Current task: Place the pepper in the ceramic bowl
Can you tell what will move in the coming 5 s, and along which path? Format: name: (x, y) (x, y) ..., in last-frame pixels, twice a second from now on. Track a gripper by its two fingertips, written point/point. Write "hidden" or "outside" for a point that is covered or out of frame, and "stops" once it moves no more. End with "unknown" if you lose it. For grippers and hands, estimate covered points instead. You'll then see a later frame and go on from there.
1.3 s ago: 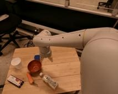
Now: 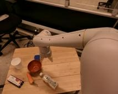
orange pepper: (30, 79) (30, 79) (30, 79) (30, 79) (30, 79) (30, 79) (30, 79) (30, 79) (30, 79) (30, 79) (28, 77)
robot's right gripper: (41, 61)/(52, 60) (41, 62)/(52, 60) (34, 68)/(46, 65) (29, 76)/(40, 70) (25, 81)/(37, 75) (25, 82)/(36, 75) (23, 83)/(34, 77) (25, 81)/(36, 75) (26, 83)/(35, 77) (29, 80)/(31, 79) (28, 79)/(29, 78)

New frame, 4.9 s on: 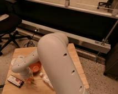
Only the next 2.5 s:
orange pepper: (29, 78) (25, 72) (30, 64) (34, 65) (34, 66) (34, 67)
robot's right gripper: (29, 79)/(30, 79) (26, 73)/(27, 73) (30, 63)/(31, 63) (33, 63)/(37, 61) (29, 66)/(41, 62) (28, 66)/(41, 63)

